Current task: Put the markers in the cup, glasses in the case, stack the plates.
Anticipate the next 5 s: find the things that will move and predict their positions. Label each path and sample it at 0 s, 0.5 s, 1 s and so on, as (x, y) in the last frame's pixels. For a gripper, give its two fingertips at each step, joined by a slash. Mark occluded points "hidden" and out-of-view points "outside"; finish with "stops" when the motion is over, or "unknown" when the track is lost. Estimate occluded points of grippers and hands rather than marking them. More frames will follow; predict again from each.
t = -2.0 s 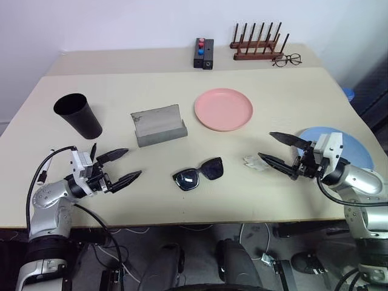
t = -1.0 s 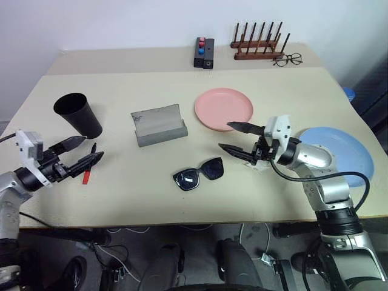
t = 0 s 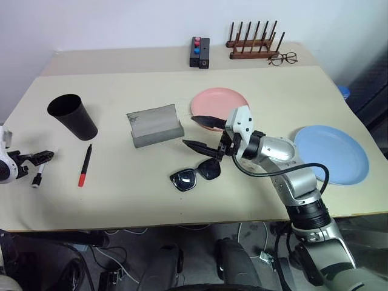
white marker with black cap: (43, 168) (43, 168) (43, 168) (41, 169) (44, 167) (28, 158) (20, 105) (31, 79) (44, 84) (68, 107) hidden
left gripper: (48, 154)/(54, 154) (38, 176)/(43, 176) (44, 168)/(50, 167) (48, 165)/(58, 166) (47, 165)/(50, 165) (30, 156)/(33, 155) (22, 105)/(25, 105) (31, 79)/(35, 80) (42, 83)/(47, 83) (42, 85)/(61, 86) (59, 84)/(86, 90)
right gripper: (190, 118)/(182, 141) (193, 124)/(184, 147) (193, 126)/(184, 148) (193, 126)/(184, 148) (195, 127)/(186, 149) (196, 126)/(187, 149) (197, 123)/(188, 145) (199, 122)/(190, 144) (203, 122)/(193, 143) (204, 122)/(195, 143) (205, 119)/(195, 140)

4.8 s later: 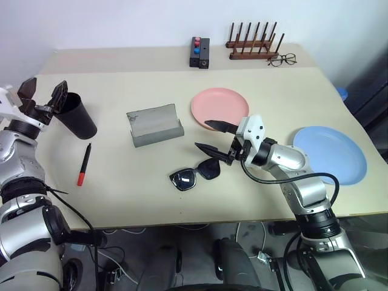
black marker with red cap: (86, 165) (86, 165) (86, 165) (86, 165) (88, 164) (89, 164) (89, 164) (108, 147) (116, 93) (99, 99) (83, 105)
left gripper: (36, 78)/(65, 80) (93, 93)/(116, 104) (93, 126)/(110, 131) (93, 153)/(105, 152) (95, 154)/(107, 153) (99, 156)/(111, 154) (98, 158)/(106, 158) (111, 143)/(114, 144) (113, 88)/(117, 90) (84, 84)/(95, 85) (54, 80)/(73, 81)
right gripper: (204, 122)/(195, 143) (206, 114)/(196, 135) (209, 117)/(199, 138) (211, 121)/(201, 143) (209, 130)/(202, 154) (207, 131)/(201, 157) (207, 131)/(201, 157) (207, 129)/(200, 155) (208, 127)/(200, 151) stops

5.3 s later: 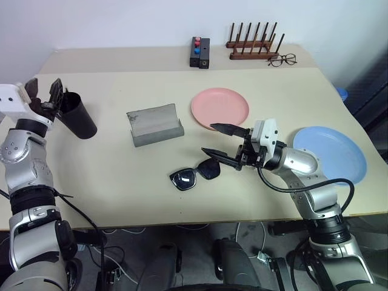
gray glasses case: (156, 126) (156, 126) (156, 125) (158, 123) (165, 134) (169, 141) stops
left gripper: (36, 78)/(59, 78) (71, 75)/(100, 83) (157, 125)/(169, 137) (171, 133)/(174, 136) (173, 144)/(177, 149) (177, 148)/(180, 158) (178, 135)/(181, 152) (155, 117)/(159, 137) (137, 135)/(143, 158) (139, 136)/(148, 158) (139, 134)/(148, 157)
right gripper: (210, 125)/(201, 149) (217, 118)/(207, 140) (224, 118)/(214, 139) (227, 118)/(216, 138) (225, 118)/(214, 139) (224, 118)/(213, 139) (222, 121)/(213, 143) (209, 135)/(207, 160) (191, 148)/(194, 171) (195, 159)/(199, 181) (195, 165)/(198, 177)

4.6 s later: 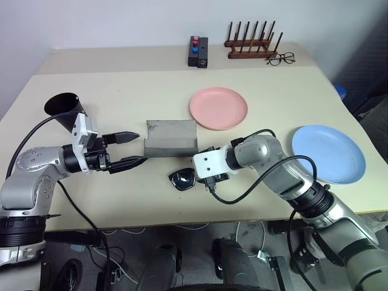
black sunglasses: (196, 173) (195, 173) (187, 155) (176, 127) (165, 99) (165, 115) (173, 133) (172, 137) (169, 140) stops
left gripper: (139, 135)/(148, 158) (139, 134)/(147, 156) (133, 131)/(142, 153) (123, 127)/(133, 148) (112, 123)/(124, 143) (108, 122)/(121, 141) (109, 121)/(121, 141) (109, 121)/(122, 140) (109, 124)/(122, 142) (109, 119)/(123, 137) (120, 103)/(127, 111)
right gripper: (193, 160)/(198, 180) (196, 166)/(199, 176) (191, 152)/(192, 158) (181, 125)/(181, 131) (172, 98)/(170, 104) (170, 113)/(168, 118) (177, 130)/(176, 134) (176, 133)/(175, 138) (173, 136)/(172, 142) (175, 108)/(167, 128) (197, 102)/(184, 125)

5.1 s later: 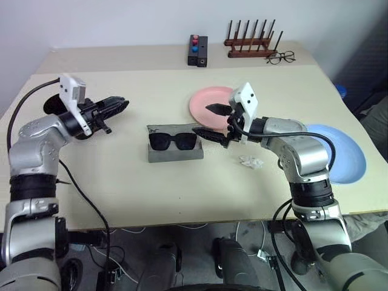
gray glasses case: (175, 143) (176, 144) (176, 149) (177, 152) stops
blue plate: (331, 155) (331, 155) (331, 155) (331, 155) (331, 155) (327, 149) (284, 116) (219, 92) (219, 101) (219, 105) (219, 105)
crumpled white tissue: (253, 162) (253, 162) (253, 162) (253, 162) (253, 162) (253, 162) (253, 162) (253, 162) (253, 162) (251, 162) (237, 118)
left gripper: (124, 98)/(129, 101) (154, 115)/(158, 118) (166, 130)/(170, 134) (166, 110)/(170, 116) (172, 106)/(175, 121) (175, 118)/(177, 141) (158, 110)/(167, 130) (142, 102)/(158, 120) (158, 118)/(168, 142) (167, 125)/(173, 152) (156, 109)/(168, 131)
right gripper: (206, 107)/(192, 129) (206, 107)/(191, 131) (208, 106)/(192, 131) (228, 107)/(212, 130) (276, 133)/(258, 152) (306, 153)/(293, 165) (267, 126)/(263, 130) (213, 110)/(209, 115) (235, 133)/(225, 146) (246, 152)/(238, 162) (234, 117)/(230, 120)

